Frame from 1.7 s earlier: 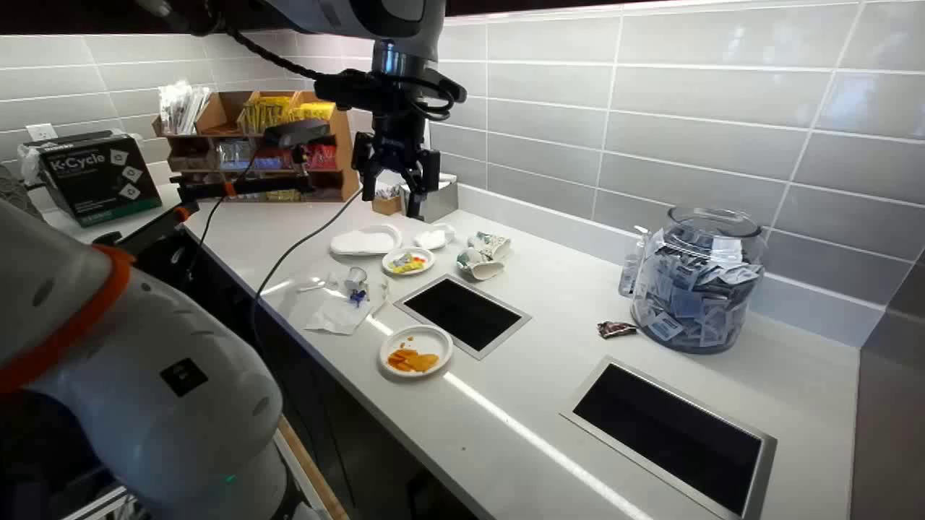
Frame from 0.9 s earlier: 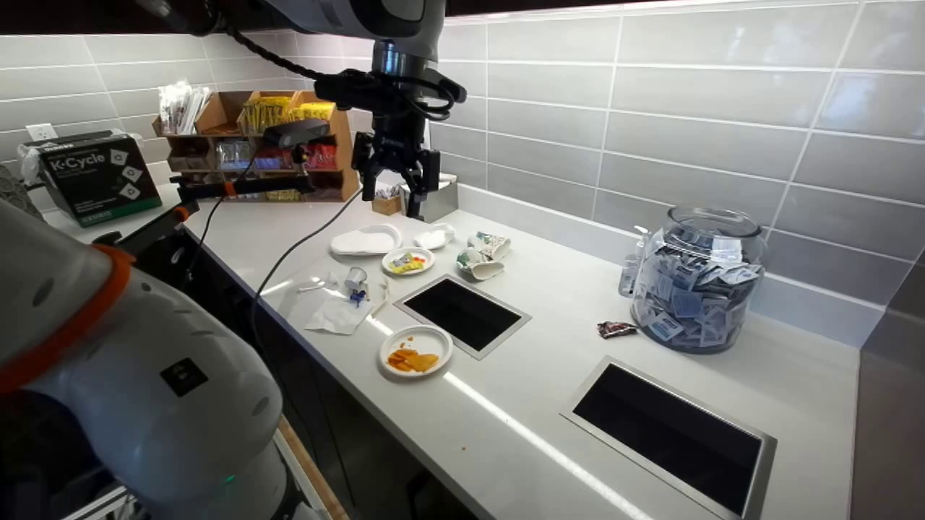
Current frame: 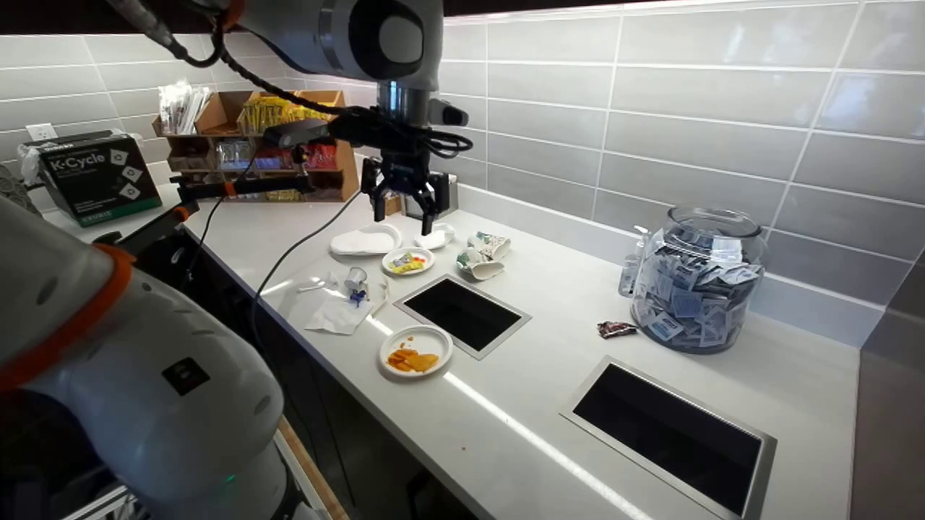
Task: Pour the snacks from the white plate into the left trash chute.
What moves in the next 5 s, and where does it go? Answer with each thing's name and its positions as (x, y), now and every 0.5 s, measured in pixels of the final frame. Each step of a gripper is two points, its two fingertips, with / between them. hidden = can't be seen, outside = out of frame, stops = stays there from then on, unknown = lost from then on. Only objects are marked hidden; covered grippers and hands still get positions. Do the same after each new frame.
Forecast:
gripper: (427, 235)/(383, 223) (426, 262)/(380, 252) (414, 289)/(366, 281) (405, 310)/(359, 302) (406, 308)/(360, 301) (417, 304)/(374, 306) (420, 313)/(381, 319) (424, 317)/(386, 326) (433, 320)/(396, 329) (442, 323)/(406, 332) (447, 326)/(412, 334)

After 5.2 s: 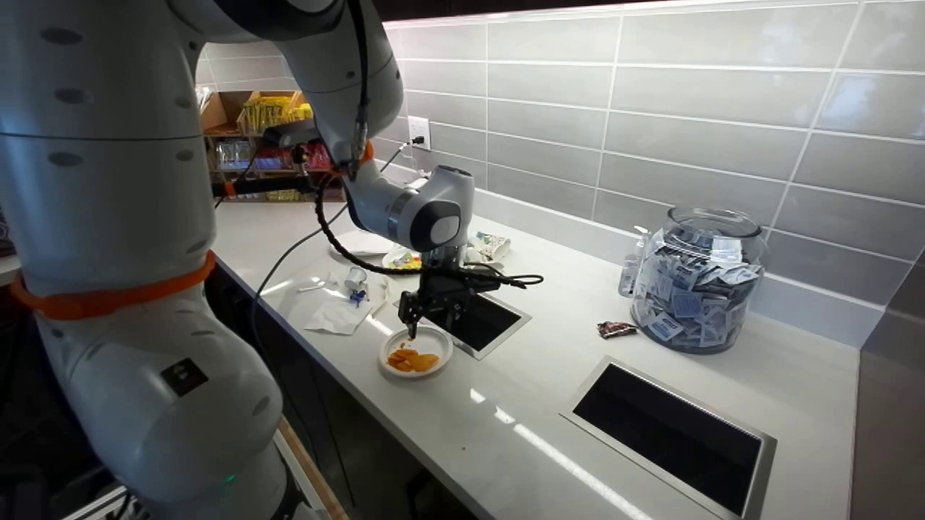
gripper: (448, 328)/(414, 336) (447, 330)/(413, 337) (448, 330)/(414, 337) (443, 334)/(421, 339) (442, 336)/(425, 340) (439, 337)/(429, 340) (438, 337)/(429, 339) (435, 337)/(434, 337) (437, 336)/(436, 336) (440, 333)/(439, 333) (443, 329)/(442, 329)

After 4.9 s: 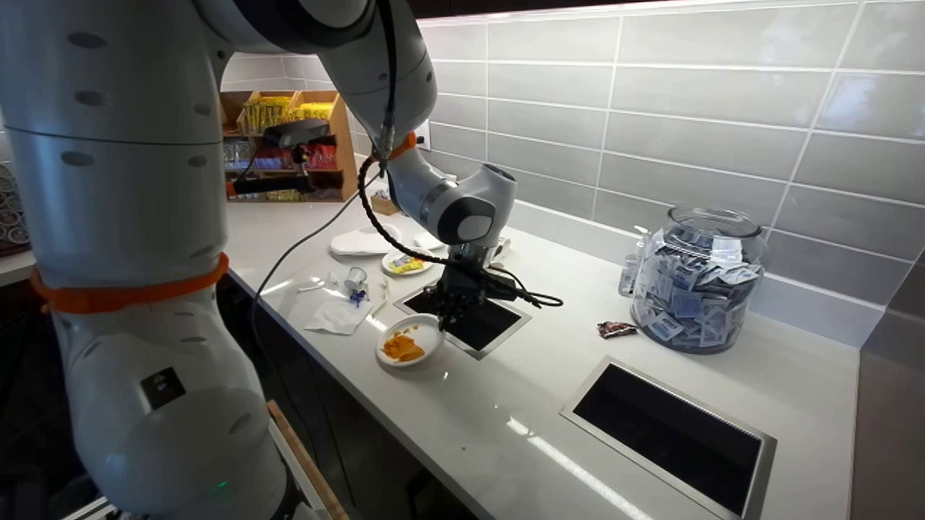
gripper: (443, 329)/(442, 329) (445, 332)/(444, 332) (453, 338)/(451, 338) (455, 344)/(452, 343) (464, 348)/(440, 345) (463, 332)/(423, 321) (435, 329)/(398, 317) (426, 325)/(388, 315) (424, 330)/(386, 324) (422, 332)/(386, 326) (427, 336)/(397, 330)

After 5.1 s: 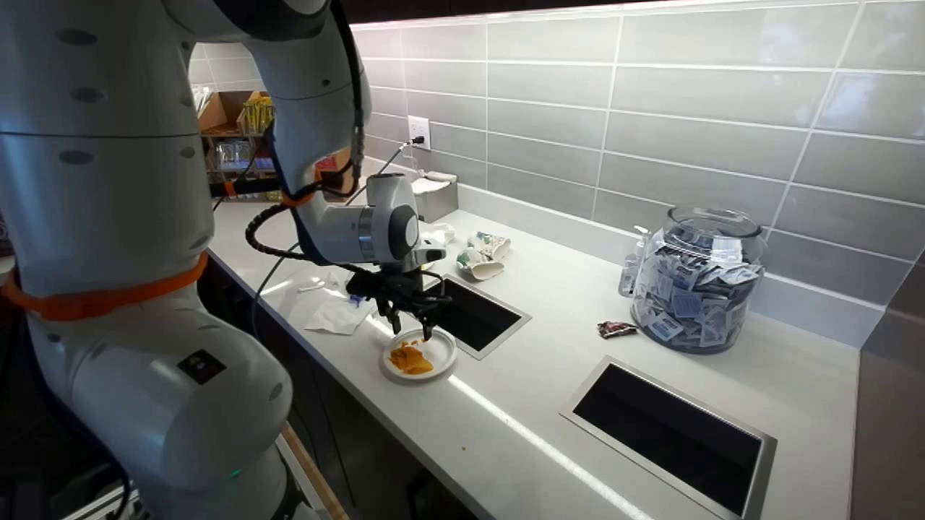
white paper plate: (419, 354) (423, 354) (430, 351) (435, 348) (438, 345) (438, 345) (440, 342) (444, 335) (447, 331) stops
orange chips: (410, 360) (417, 360) (427, 356) (435, 352) (438, 350) (438, 349) (440, 345) (443, 339) stops
gripper: (427, 337)/(398, 332) (426, 339)/(406, 335) (425, 338)/(408, 334) (420, 335)/(414, 334) (419, 333)/(418, 333) (419, 333)/(418, 333) (420, 328)/(419, 328) (423, 319)/(422, 319) stops

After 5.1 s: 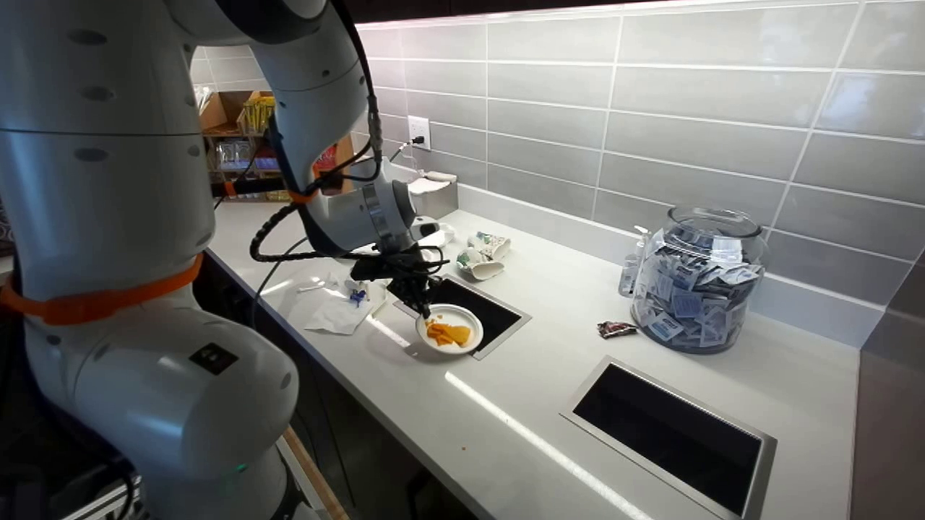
white paper plate: (449, 329) (448, 333) (446, 337) (447, 340) (448, 338) (450, 326) (451, 315) (450, 305) (446, 299) (443, 292) (442, 287)
orange chips: (448, 334) (447, 337) (444, 342) (446, 346) (447, 343) (448, 331) (449, 320) (448, 310) (445, 302) (442, 296) (440, 292)
gripper: (427, 315)/(426, 315) (427, 316)/(426, 316) (425, 322)/(424, 322) (429, 321)/(428, 321) (428, 322)/(427, 322) (425, 313)/(424, 313) (429, 300)/(428, 300) (428, 292)/(427, 292) (423, 287)/(422, 287) (420, 281)/(419, 281) (418, 275)/(417, 275)

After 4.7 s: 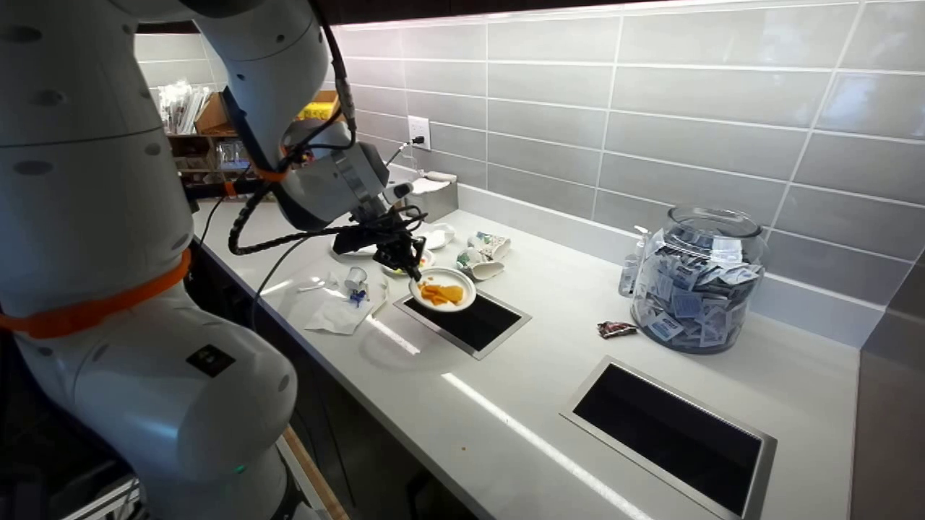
white paper plate: (442, 289) (441, 286) (440, 283) (436, 283) (432, 283) (429, 282) (426, 279) (427, 273) (429, 269) (431, 265) (432, 262)
orange chips: (441, 293) (439, 291) (438, 288) (438, 290) (438, 293) (436, 290) (432, 287) (432, 281) (434, 277) stops
gripper: (419, 278)/(418, 278) (418, 274)/(417, 274) (416, 270)/(415, 270) (414, 268)/(413, 268) (410, 268)/(409, 268) (408, 264)/(407, 264) (405, 261)/(404, 261) (406, 253)/(404, 253) (409, 249)/(408, 249) (411, 243)/(410, 243) (413, 240)/(412, 240)

